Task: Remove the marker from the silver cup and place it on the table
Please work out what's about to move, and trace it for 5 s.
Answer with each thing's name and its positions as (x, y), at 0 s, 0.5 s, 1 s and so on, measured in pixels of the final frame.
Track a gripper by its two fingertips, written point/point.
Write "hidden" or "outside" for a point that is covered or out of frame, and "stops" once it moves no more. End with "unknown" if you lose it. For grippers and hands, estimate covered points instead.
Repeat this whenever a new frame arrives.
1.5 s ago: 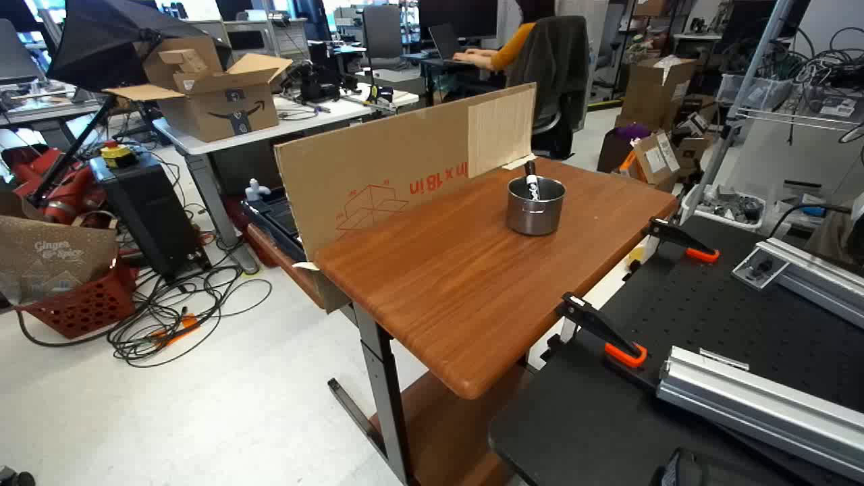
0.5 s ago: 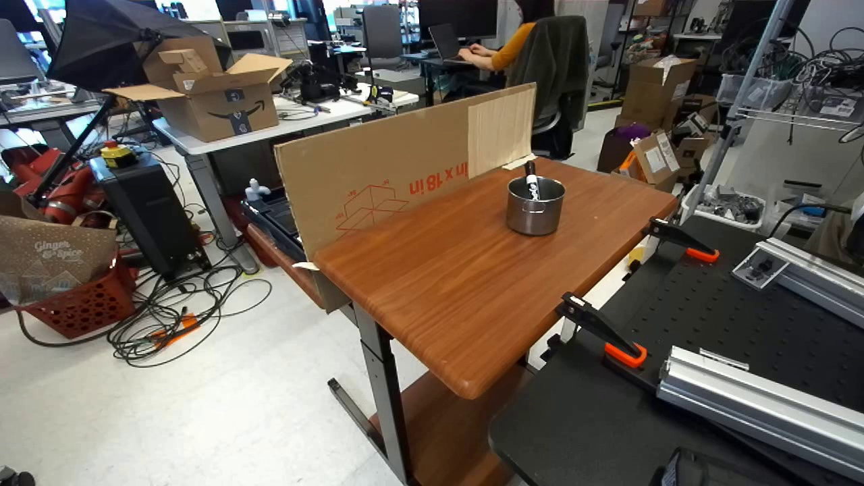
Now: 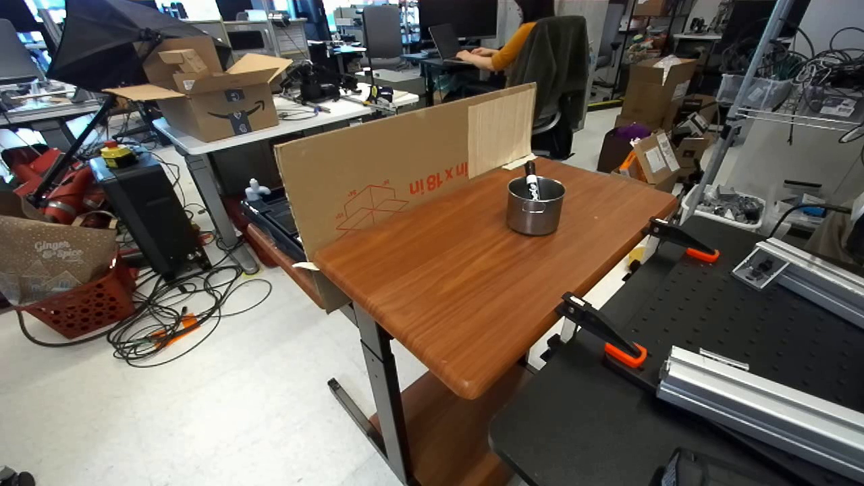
black and white marker: (533, 193) (533, 193) (533, 193) (533, 193) (533, 193) (533, 193) (533, 193) (533, 193) (533, 193) (535, 180) (536, 162)
gripper: outside outside outside (620, 32)/(544, 30) (599, 91)/(534, 90) (565, 122)/(508, 120) (550, 150)/(497, 151) (548, 165)/(497, 167) (547, 171)/(501, 172) (528, 175)/(510, 176) (526, 173)/(515, 173)

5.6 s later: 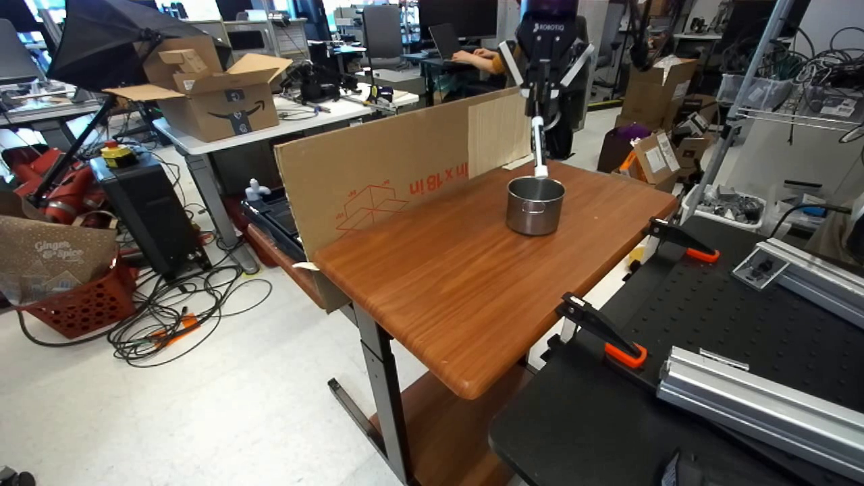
black and white marker: (539, 140) (553, 130) (568, 119) (569, 120) (543, 144) (534, 164) (525, 184) (519, 188) (513, 189) stops
gripper: (544, 115)/(532, 115) (591, 64)/(578, 64) (608, 73)/(597, 72) (574, 102)/(564, 101) (549, 129)/(540, 128) (536, 157)/(527, 156) (533, 180)/(524, 180) (536, 180)/(514, 178) (545, 177)/(505, 174) (544, 173)/(505, 169) (547, 148)/(507, 143)

